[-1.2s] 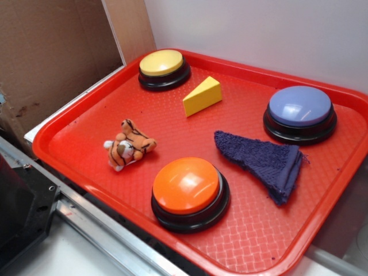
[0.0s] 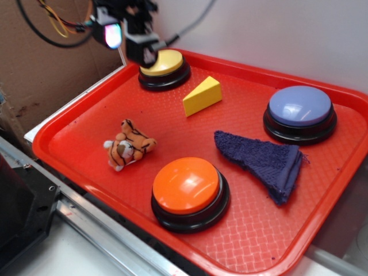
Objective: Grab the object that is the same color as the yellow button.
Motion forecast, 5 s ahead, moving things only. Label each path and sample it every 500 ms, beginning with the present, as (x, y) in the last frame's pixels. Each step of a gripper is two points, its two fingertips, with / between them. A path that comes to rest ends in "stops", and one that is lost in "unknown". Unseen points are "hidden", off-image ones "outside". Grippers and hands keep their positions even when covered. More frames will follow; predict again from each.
yellow wedge block: (204, 97) (204, 97) (204, 97) (204, 97) (204, 97) (204, 97) (204, 97) (204, 97) (204, 97) (203, 97) (193, 87)
robot's right gripper: (110, 46)/(139, 58) (137, 80)/(163, 95) (164, 72)/(189, 84) (174, 80)/(201, 94) (98, 74)/(127, 85) (104, 79)/(133, 91) (155, 68)/(183, 80) (163, 67)/(190, 79) (177, 70)/(203, 84) (209, 91)/(232, 105) (208, 100)/(225, 111)

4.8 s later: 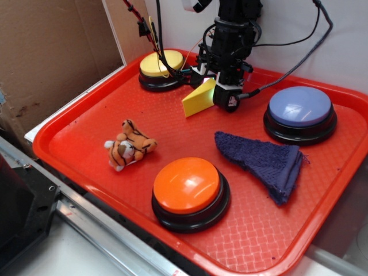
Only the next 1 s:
yellow wedge block: (203, 97) (179, 72) (162, 48)
robot's right gripper: (212, 99)/(230, 111) (191, 86)/(209, 95) (173, 46)/(192, 52)

